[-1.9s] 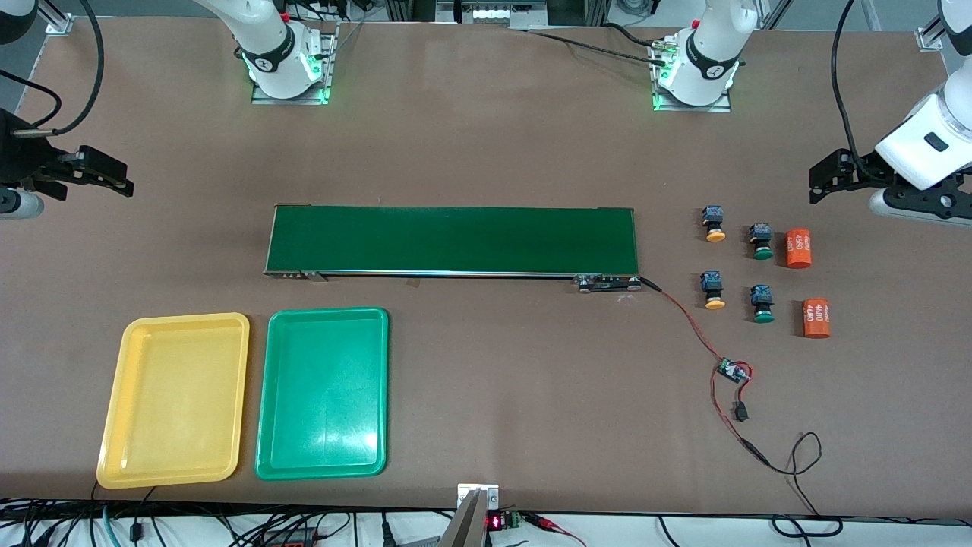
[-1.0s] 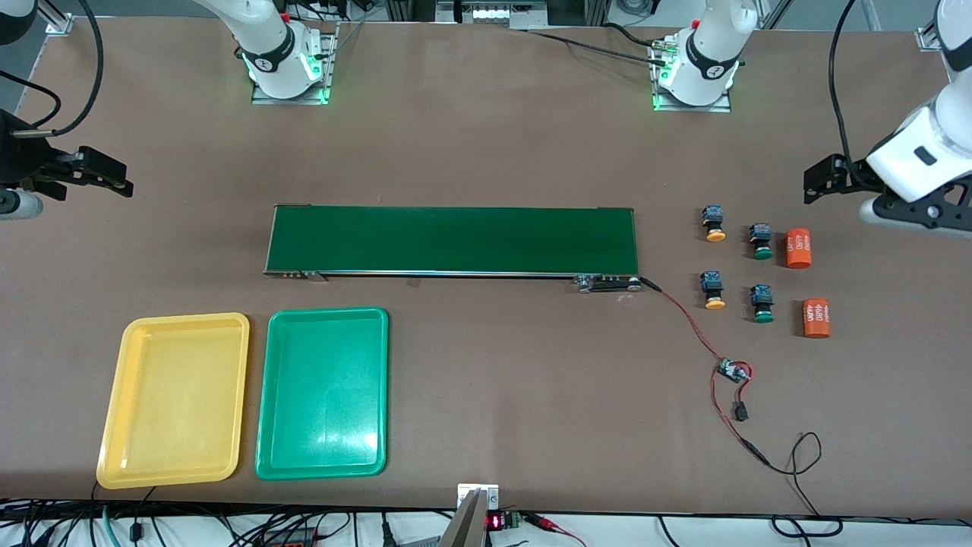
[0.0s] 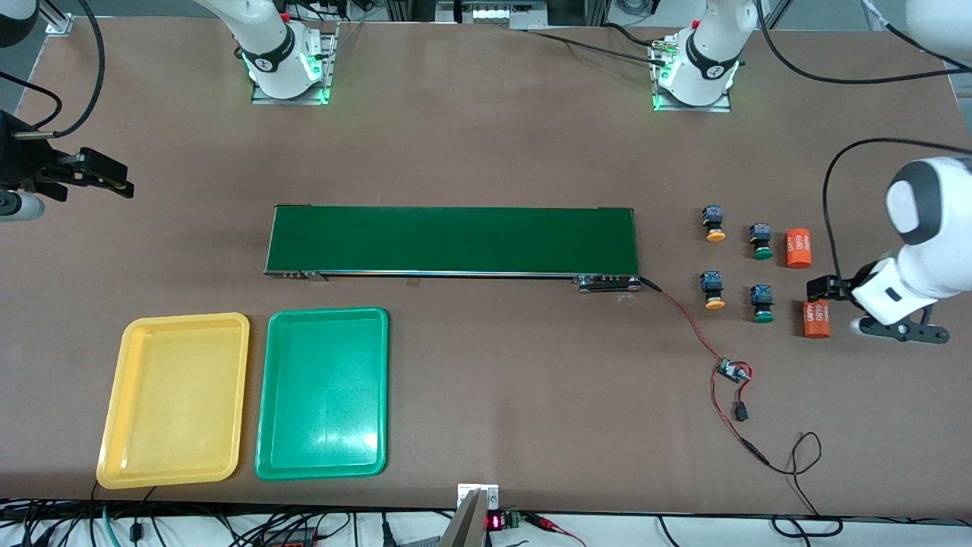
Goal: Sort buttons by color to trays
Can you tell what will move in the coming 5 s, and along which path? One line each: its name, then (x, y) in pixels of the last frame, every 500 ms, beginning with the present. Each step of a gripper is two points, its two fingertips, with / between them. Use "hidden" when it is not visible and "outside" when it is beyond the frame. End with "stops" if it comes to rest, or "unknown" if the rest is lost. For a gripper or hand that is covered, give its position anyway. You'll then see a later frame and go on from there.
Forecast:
orange cylinder: (816, 318) (816, 318) (816, 318) (780, 290) (752, 267) hidden hidden hidden (584, 242) (575, 244) (565, 242)
robot's left gripper: (810, 299)/(859, 305) (808, 314)/(854, 320) (796, 315)/(826, 320) (794, 311)/(817, 317) (719, 244)/(736, 261) (627, 231)/(631, 253) (605, 236)/(605, 263) (635, 239)/(639, 281) (712, 266)/(739, 302) (711, 266)/(750, 280) (704, 273)/(743, 280)

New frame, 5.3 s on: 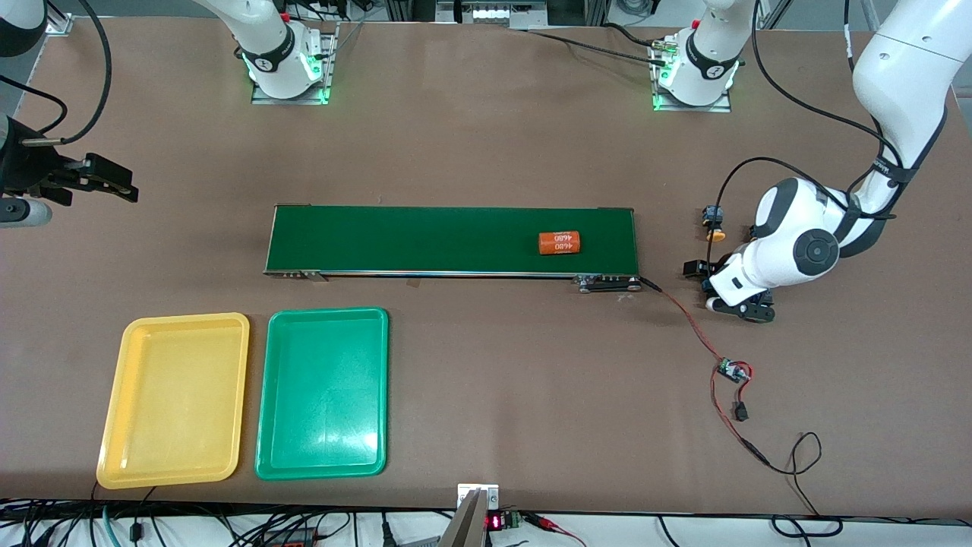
orange cylinder: (559, 242) (550, 242) (540, 243) (530, 243) (521, 243) (511, 242) (502, 242) (493, 242) (484, 242) (474, 242) (465, 242)
yellow push button: (712, 289) hidden hidden hidden hidden (579, 239) (570, 239) (561, 239) (551, 239) (543, 239) (533, 239)
robot's left gripper: (688, 274)/(725, 280) (693, 276)/(715, 280) (687, 261)/(704, 265) (611, 226)/(629, 230) (579, 222)/(609, 227) (661, 252)/(706, 250) (738, 256)/(782, 254) (763, 261)/(806, 264) (778, 249)/(819, 253) (782, 247)/(804, 251) (790, 252)/(814, 258)

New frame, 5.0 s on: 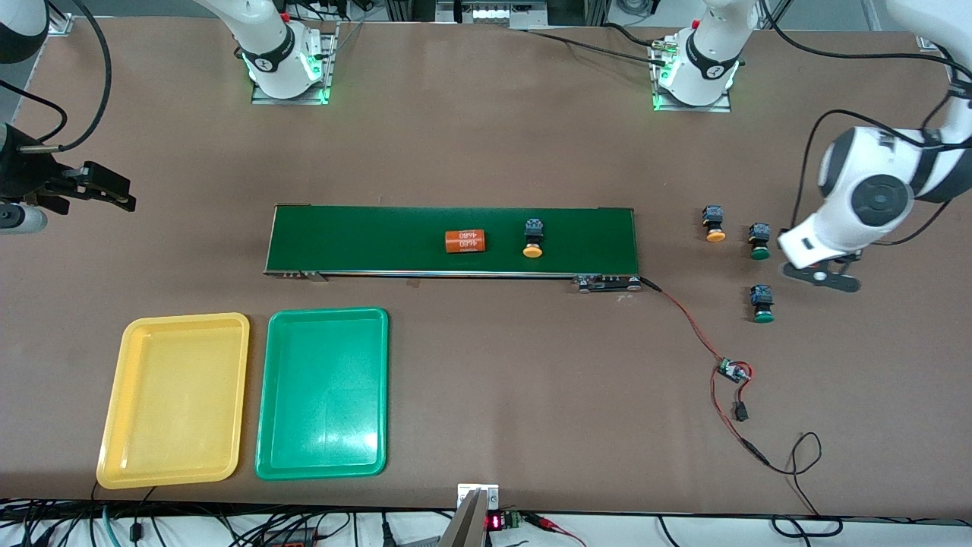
orange cylinder: (465, 242) (456, 240) (447, 240) (438, 240) (429, 240) (421, 240) (413, 240) (406, 240) (396, 240) (388, 240) (379, 240)
orange cylinder: hidden (706, 247) (641, 237) (595, 236) (580, 239) (573, 239) (564, 239) (556, 239) (547, 239) (539, 239) (529, 239)
yellow push button: (533, 239) (525, 239) (516, 238) (507, 237) (499, 237) (491, 237) (482, 237) (474, 237) (465, 237) (457, 237) (448, 237)
robot's left gripper: (790, 252)/(814, 258) (685, 244)/(704, 259) (636, 227)/(643, 248) (594, 225)/(595, 246) (616, 223)/(622, 262) (678, 215)/(708, 247) (690, 211)/(728, 227) (692, 217)/(730, 226) (697, 219)/(727, 224) (709, 220)/(726, 222) (661, 228)/(679, 232)

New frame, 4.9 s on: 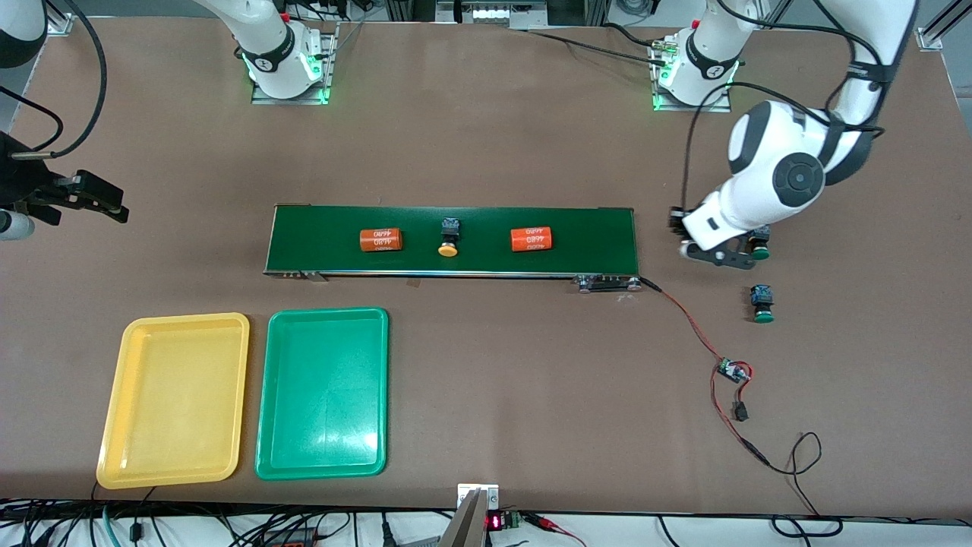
orange cylinder: (380, 240) (371, 240) (362, 240) (357, 240) hidden hidden (323, 240) (316, 240) (307, 241) hidden (286, 242)
orange cylinder: (530, 239) (522, 239) (513, 239) (504, 239) (495, 239) (486, 239) (476, 239) (467, 239) (458, 239) (449, 238) (439, 237)
yellow push button: (450, 237) (440, 237) (432, 237) (423, 237) (413, 237) (404, 237) (395, 237) (386, 237) (376, 237) (351, 256) (274, 296)
yellow push button: hidden (616, 234) (582, 237) (573, 237) (564, 237) (554, 237) (546, 237) (537, 237) (528, 237) (519, 237) (509, 237)
green push button: (762, 302) (762, 302) (762, 302) (762, 302) (762, 302) (762, 302) (762, 302) (748, 293) (678, 266) (607, 245) (581, 240)
robot's left gripper: (676, 229)/(694, 232) (587, 228)/(604, 230) (570, 229)/(598, 232) (663, 256)/(702, 250) (746, 284)/(790, 286) (755, 298)/(798, 301) (750, 299)/(777, 300) (740, 291)/(757, 291) (672, 258)/(689, 261) (583, 231)/(601, 233) (610, 237)/(651, 237)
robot's right gripper: (61, 219)/(123, 217) (85, 240)/(146, 237) (115, 248)/(174, 242) (196, 251)/(251, 246) (287, 242)/(333, 239) (349, 216)/(392, 216) (357, 216)/(398, 219) (361, 222)/(401, 227) (363, 224)/(399, 229) (359, 243)/(377, 246) (280, 291)/(299, 294)

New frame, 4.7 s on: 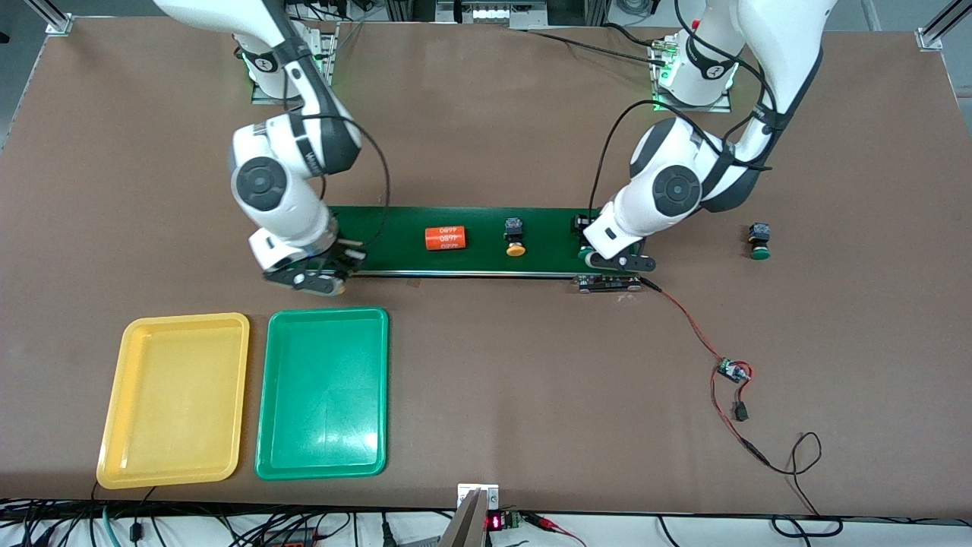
orange cylinder: hidden (286, 242) (275, 246) (266, 249) hidden hidden hidden (226, 273) stops
orange cylinder: (445, 237) (435, 237) (426, 237) (416, 237) (407, 237) (397, 237) (387, 237) (377, 237) (368, 237) (359, 237) (349, 237)
yellow push button: (336, 270) (228, 315) (198, 341) (203, 358) (205, 365) stops
yellow push button: (515, 237) (504, 237) (495, 237) (486, 237) (477, 236) (467, 236) (457, 236) (448, 236) (439, 236) (430, 236) (425, 237)
green push button: (586, 240) (577, 240) (567, 240) (558, 240) (549, 240) (539, 240) (529, 240) (520, 240) (511, 239) (501, 239) (492, 239)
green push button: (761, 242) (761, 242) hidden hidden hidden hidden hidden hidden (589, 248) (581, 248) (571, 248)
robot's left gripper: (578, 231)/(607, 234) (661, 240)/(704, 238) (730, 228)/(772, 231) (733, 226)/(771, 232) (742, 227)/(761, 230) (732, 226)/(750, 230) (631, 229)/(648, 234) (585, 229)/(611, 233) (614, 230)/(655, 235) (750, 237)/(800, 241) (812, 198)/(870, 204)
robot's right gripper: (337, 263)/(355, 267) (237, 310)/(256, 312) (191, 337)/(211, 337) (194, 359)/(214, 358) (179, 355)/(224, 353) (242, 301)/(289, 301) (364, 244)/(410, 246) (405, 221)/(447, 226) (410, 222)/(452, 225) (405, 238)/(444, 242) (417, 241)/(435, 243)

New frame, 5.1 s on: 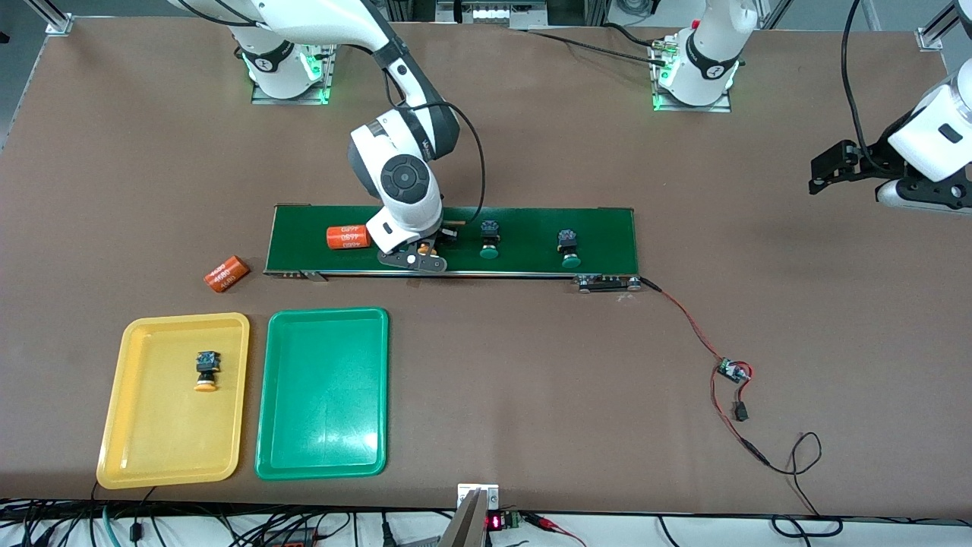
orange cylinder: (346, 237) (340, 237) (331, 236) (322, 236) (312, 236) (304, 236) (295, 236) (289, 236) hidden (263, 237) (240, 246)
yellow push button: (424, 237) (362, 289) (281, 322) (199, 355) (155, 376) stops
green push button: (489, 239) (482, 239) (472, 239) (463, 239) (453, 239) (445, 239) (436, 239) (427, 239) (418, 239) (409, 239) (401, 239)
green push button: (568, 248) (561, 248) (551, 248) (542, 248) (532, 248) (524, 248) (514, 248) (506, 248) (497, 248) (488, 248) (480, 248)
robot's right gripper: (417, 241)/(435, 244) (354, 290)/(372, 294) (205, 334)/(225, 335) (132, 362)/(153, 361) (145, 381)/(166, 379) (128, 371)/(173, 369) (164, 340)/(211, 340) (277, 297)/(324, 298) (329, 255)/(374, 261) (355, 231)/(399, 237) (367, 229)/(409, 233)

